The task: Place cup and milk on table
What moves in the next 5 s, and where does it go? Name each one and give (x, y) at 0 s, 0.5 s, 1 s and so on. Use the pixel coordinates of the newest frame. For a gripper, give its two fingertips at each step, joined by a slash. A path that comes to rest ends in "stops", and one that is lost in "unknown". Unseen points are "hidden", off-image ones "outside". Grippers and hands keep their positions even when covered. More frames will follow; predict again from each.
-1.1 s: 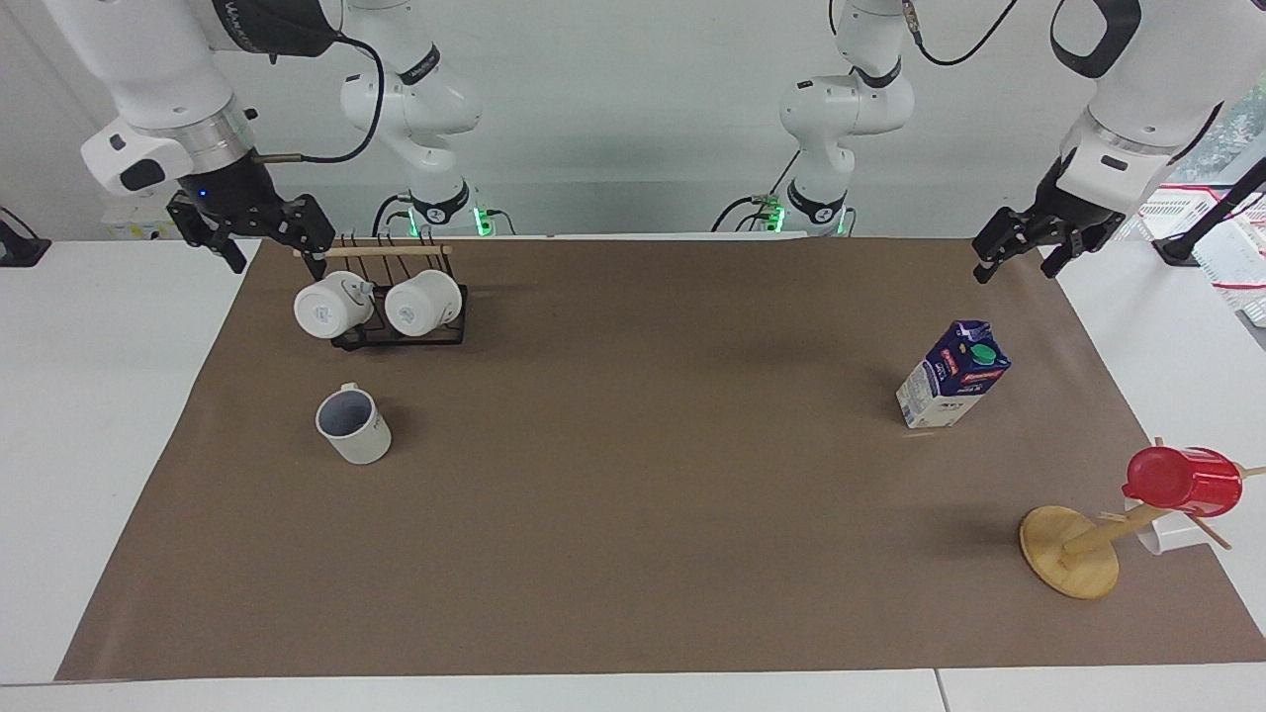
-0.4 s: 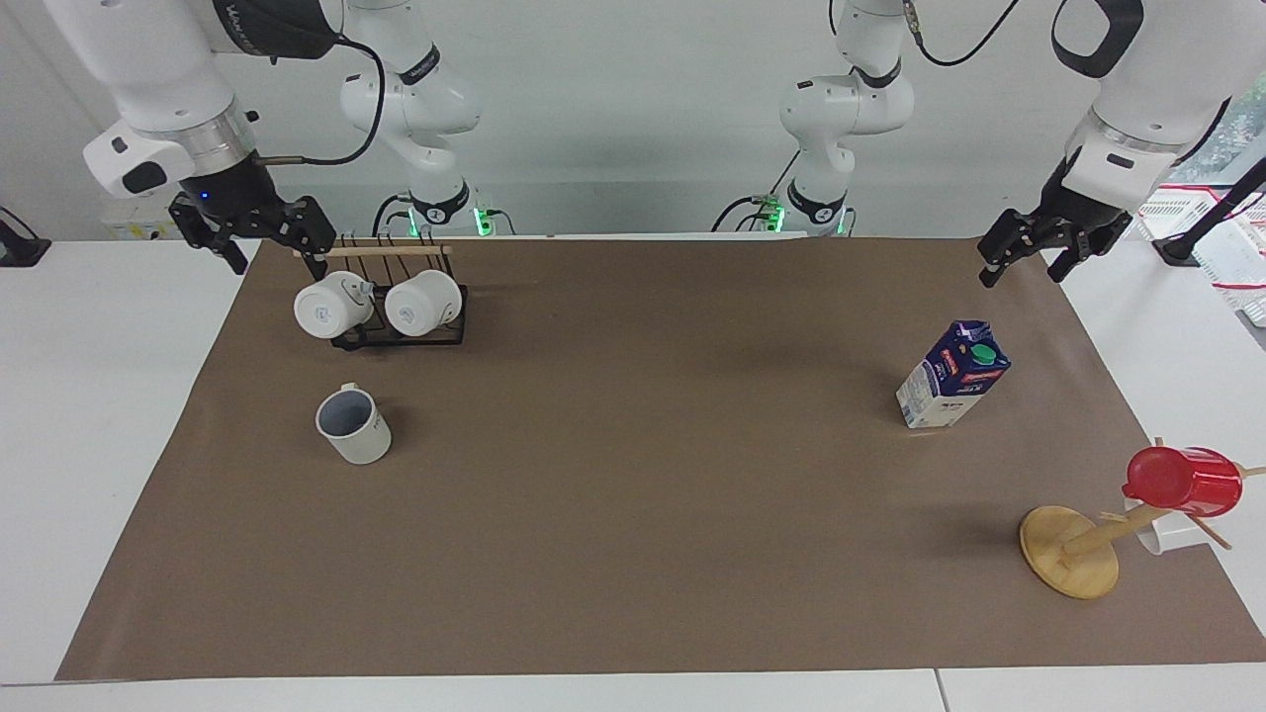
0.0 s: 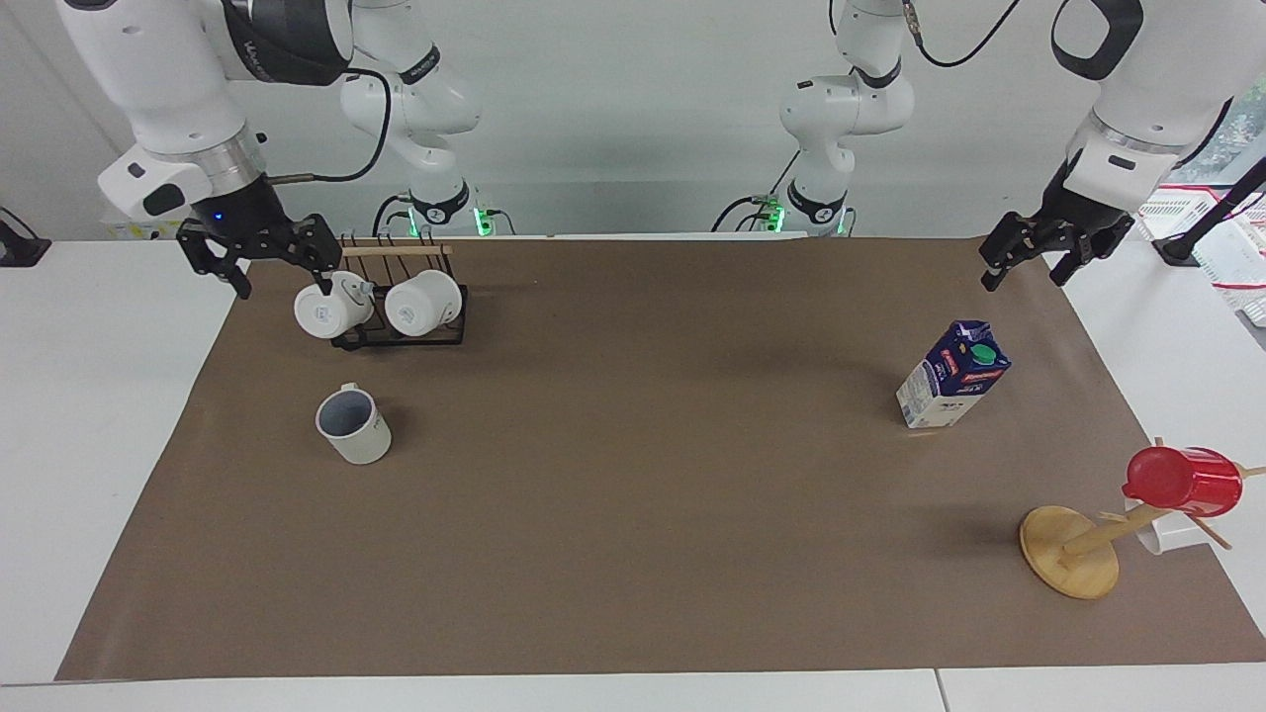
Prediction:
white cup: (354, 425) (354, 425) (354, 425) (354, 425) (361, 419) (441, 407) (552, 399) (597, 391) (611, 400) stops
blue and white milk carton: (953, 376) (953, 376) (953, 376) (953, 376) (953, 376) (954, 376) (963, 378) (995, 346) (962, 344) (859, 366) (744, 383)
robot's left gripper: (993, 286)/(1056, 280) (983, 306)/(1044, 299) (961, 340)/(1017, 332) (958, 354)/(1011, 345) (955, 361)/(1006, 352) (959, 363)/(994, 357) (976, 360)/(999, 356) (1012, 321)/(1038, 317) (991, 312)/(1019, 309) (857, 341)/(884, 336) (729, 361)/(755, 354)
robot's right gripper: (250, 293)/(325, 291) (269, 393)/(337, 373) (293, 434)/(353, 409) (309, 440)/(347, 423) (335, 431)/(337, 430) (410, 418)/(413, 417) (529, 409)/(532, 408) (575, 401)/(578, 400) (587, 409)/(590, 408) (571, 415)/(602, 406) (442, 381)/(510, 375)

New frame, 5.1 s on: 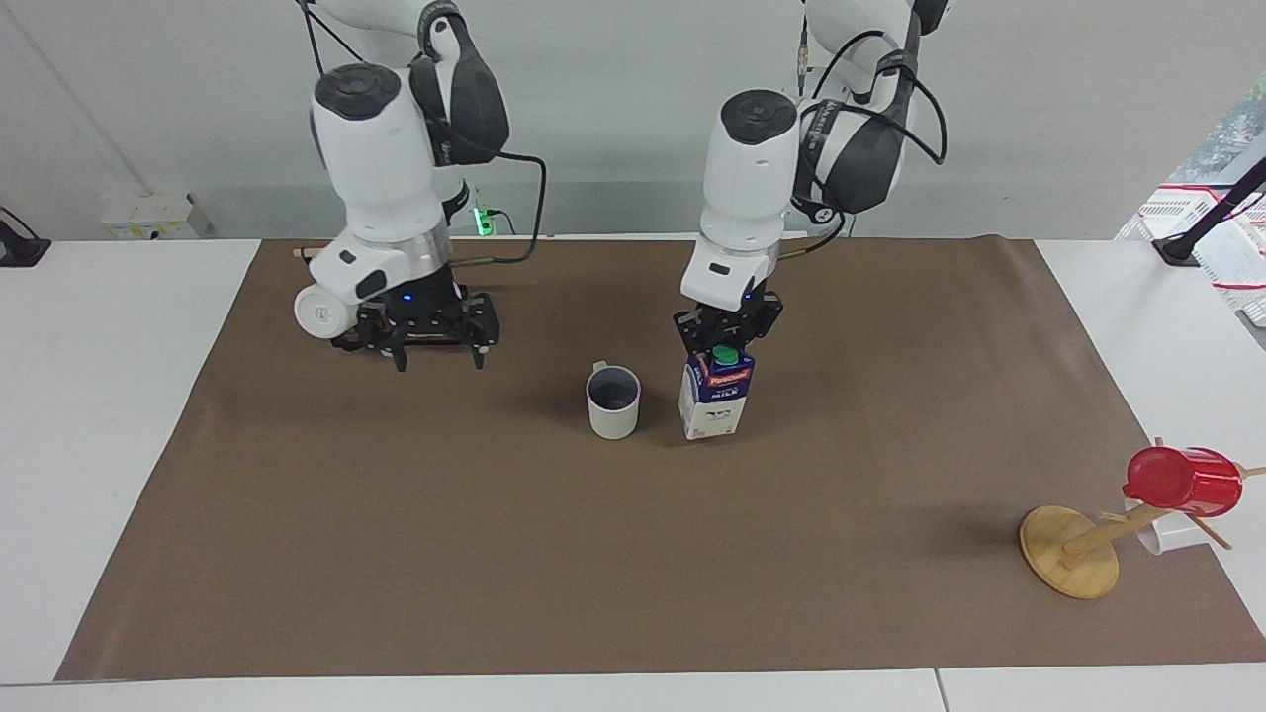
blue and white milk carton: (716, 388) (686, 403) (683, 395) stops
robot's left gripper: (708, 368)/(734, 361) (678, 384)/(703, 377) (674, 381)/(699, 374) (670, 373)/(695, 366) (669, 371)/(694, 365) (666, 373)/(701, 364) (697, 333)/(756, 318) (872, 332)/(934, 322) (985, 285)/(1049, 279) (985, 275)/(1048, 271) (979, 274)/(1042, 270)
robot's right gripper: (402, 365)/(473, 363) (283, 281)/(354, 291) (272, 258)/(344, 268) stops

